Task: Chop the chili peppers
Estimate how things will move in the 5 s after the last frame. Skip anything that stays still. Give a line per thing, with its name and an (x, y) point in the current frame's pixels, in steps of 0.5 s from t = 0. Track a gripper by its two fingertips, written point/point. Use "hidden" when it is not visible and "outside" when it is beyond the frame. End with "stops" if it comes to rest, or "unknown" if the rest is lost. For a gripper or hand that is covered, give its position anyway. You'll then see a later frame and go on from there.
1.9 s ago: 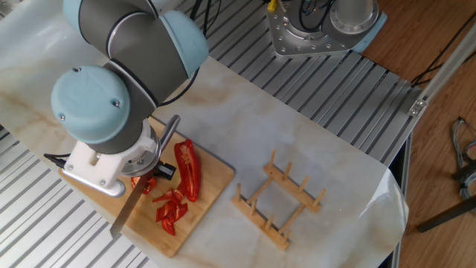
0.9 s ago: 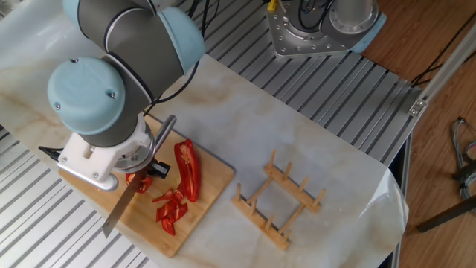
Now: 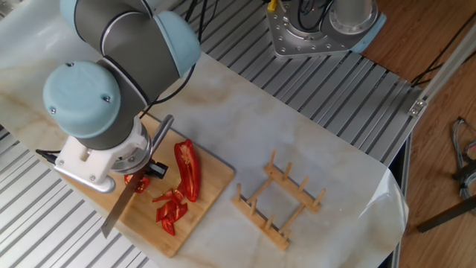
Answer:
steel knife: (137, 179) (138, 176) (138, 176) (138, 178) (139, 179) (140, 179) (141, 178) (141, 179) (138, 183) (137, 188) (139, 192)
red pepper slice: (144, 183) (147, 181) (147, 182) (149, 182) (150, 183) (152, 183) (153, 183) (153, 184) (152, 184) (152, 185) (154, 188)
gripper: (143, 169)/(143, 169) (145, 166)/(144, 166) (144, 168)/(144, 168) (145, 169)/(144, 169) (145, 170)/(144, 170) (146, 169)/(146, 169) (147, 168)/(147, 168) (147, 168)/(146, 168) (147, 170)/(146, 169) (144, 175)/(144, 175) (148, 179)/(148, 179)

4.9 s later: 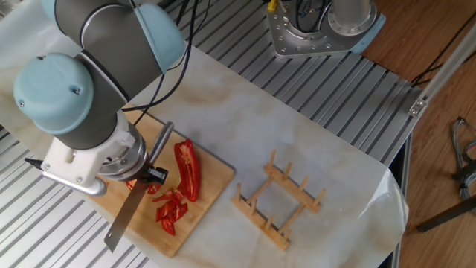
steel knife: (138, 191) (143, 198) (143, 199) (140, 190) (139, 178) (137, 171) (134, 166) (131, 162) (129, 161) (127, 159) (121, 155)
red pepper slice: (153, 187) (159, 194) (163, 197) stops
gripper: (147, 178)/(146, 178) (151, 183)/(151, 183) (155, 189)/(155, 189) (149, 180)/(148, 179) (150, 165)/(150, 165) (151, 153)/(150, 153) (149, 153)/(149, 152) (145, 149)/(144, 148) (145, 149)/(144, 149) (141, 142)/(141, 142) (132, 138)/(132, 138)

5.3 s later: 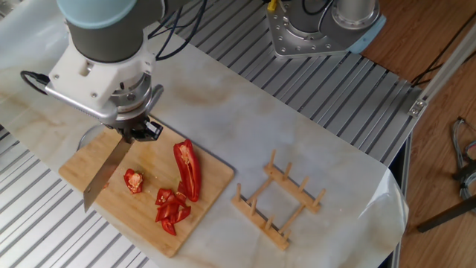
steel knife: (118, 153) (118, 153) (119, 159) (120, 169) (119, 181) (123, 189) (137, 188) (137, 189) (141, 186) (143, 182) (143, 177)
gripper: (131, 137)/(130, 137) (131, 138)/(130, 137) (134, 141)/(133, 141) (134, 153)/(134, 153) (131, 166)/(130, 166) (136, 174)/(135, 174) (145, 174)/(144, 174) (143, 174)/(142, 174) (146, 174)/(145, 174) (149, 166)/(148, 166) (148, 163)/(148, 163)

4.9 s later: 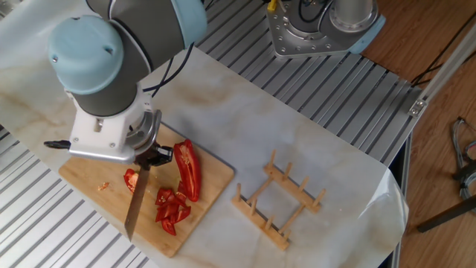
steel knife: (143, 179) (144, 173) (148, 172) stops
gripper: (148, 165)/(147, 165) (149, 160)/(148, 160) (154, 160)/(152, 160) (157, 160)/(153, 159) (157, 161)/(151, 160) (158, 164)/(149, 163) (156, 167)/(146, 166) stops

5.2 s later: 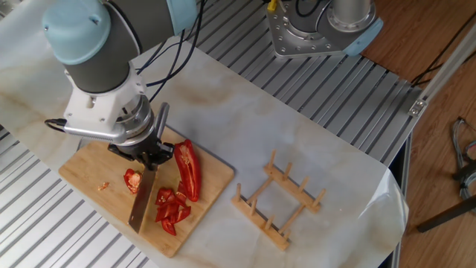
steel knife: (149, 171) (144, 170) (131, 180) (124, 194) (125, 196) (122, 191) (123, 182) (128, 172) (129, 169) stops
gripper: (154, 167)/(153, 167) (151, 164)/(150, 163) (135, 175)/(134, 175) (129, 185)/(129, 185) (131, 188)/(130, 188) (127, 181)/(126, 181) (121, 170)/(120, 170) (127, 165)/(126, 165) (133, 160)/(133, 160) (128, 159)/(128, 159) (125, 161)/(125, 161)

